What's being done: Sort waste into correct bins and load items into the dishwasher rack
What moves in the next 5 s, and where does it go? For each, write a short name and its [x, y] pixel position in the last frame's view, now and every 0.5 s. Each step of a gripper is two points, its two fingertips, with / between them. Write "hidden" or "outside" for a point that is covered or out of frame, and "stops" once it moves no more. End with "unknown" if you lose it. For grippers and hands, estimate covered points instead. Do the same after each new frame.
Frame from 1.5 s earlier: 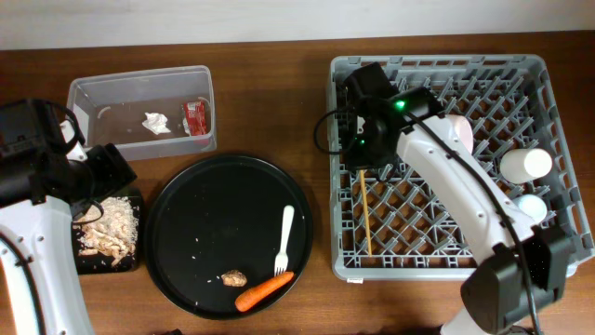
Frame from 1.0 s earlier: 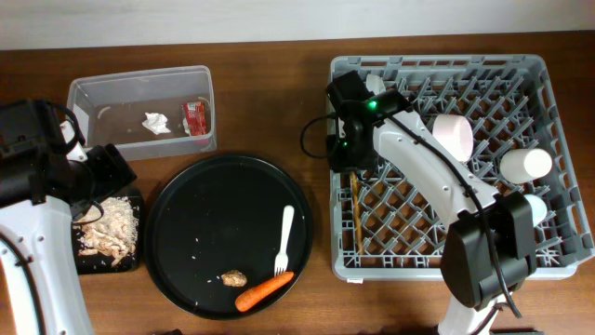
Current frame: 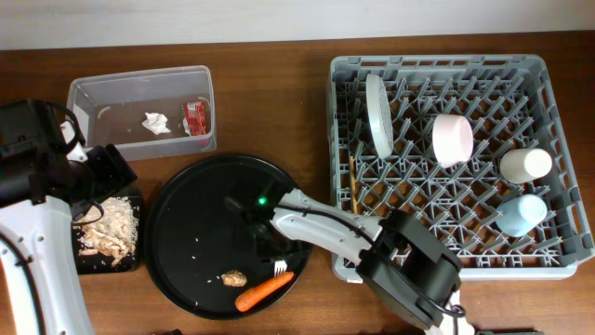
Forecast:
white plastic fork: [284, 241] [285, 244] [287, 247] hidden hidden hidden [342, 196] stops
orange carrot: [263, 291] [257, 294] [250, 296] [249, 293] [248, 289] stops
brown food scrap: [233, 278] [227, 279] [222, 279] stops
robot's left gripper: [95, 196]/[128, 171] [95, 196]/[128, 171] [95, 196]/[128, 172] [95, 196]/[128, 172] [96, 196]/[129, 171] [99, 196]/[132, 172] [116, 195]/[150, 173] [199, 236]/[238, 229] [228, 236]/[263, 261] [221, 254]/[249, 288] [229, 262]/[253, 295]
robot's right gripper: [274, 258]/[297, 255] [279, 262]/[289, 261] [282, 263]/[284, 263] [292, 225]/[293, 225] [350, 195]/[351, 195] [346, 204]/[351, 202] [351, 195]/[366, 191] [456, 173]/[491, 184] [452, 174]/[485, 185] stops

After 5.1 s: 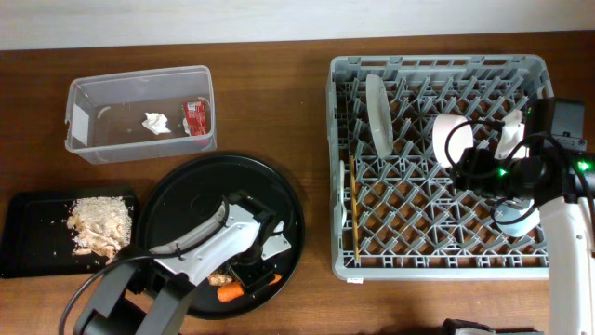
orange carrot: [247, 287] [249, 282] [252, 277] [254, 272] [255, 273] [250, 259] [184, 215] [101, 214] [34, 241] [42, 244] [46, 245]
robot's left gripper: [232, 264]/[252, 292] [240, 269]/[251, 284] [231, 239]/[235, 245] [245, 244]/[265, 258] [245, 276]/[269, 285] [250, 274]/[258, 277] [197, 196]/[206, 196] [69, 208]/[76, 201] [26, 244]/[32, 235] [44, 249]/[49, 241] [45, 261]/[60, 239]

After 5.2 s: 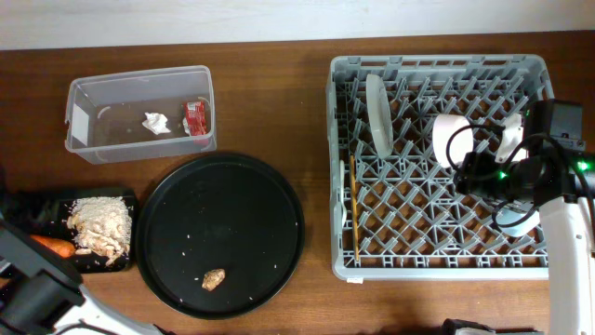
brown food scrap: [214, 279] [214, 279] [214, 279] [216, 280] [218, 273] [220, 263] [221, 256] hidden hidden hidden [80, 262]
robot's left gripper: [36, 254]/[56, 223] [154, 180]/[201, 171] [202, 271]/[247, 264] [208, 288]/[240, 281] [212, 282]/[236, 277] [214, 266]/[226, 263] [201, 242]/[210, 240] [86, 238]/[93, 231] [70, 258]/[76, 250] [79, 269]/[90, 255] [77, 237]/[110, 199]

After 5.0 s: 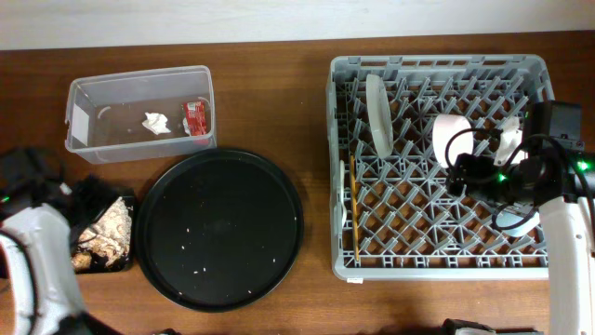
robot's left gripper: [77, 237]/[110, 199] [175, 221]/[223, 223] [141, 228]/[199, 230] [141, 261]/[198, 263] [141, 261]/[198, 263] [141, 261]/[198, 263] [141, 262]/[198, 264] [141, 262]/[198, 264] [141, 262]/[198, 264] [138, 258]/[195, 259] [143, 219]/[196, 219]
robot's right gripper: [447, 181]/[493, 196] [391, 203]/[436, 198] [427, 226]/[482, 212] [429, 228]/[484, 215] [430, 226]/[487, 209] [433, 246]/[493, 225] [409, 207]/[463, 190] [405, 210]/[454, 197] stops

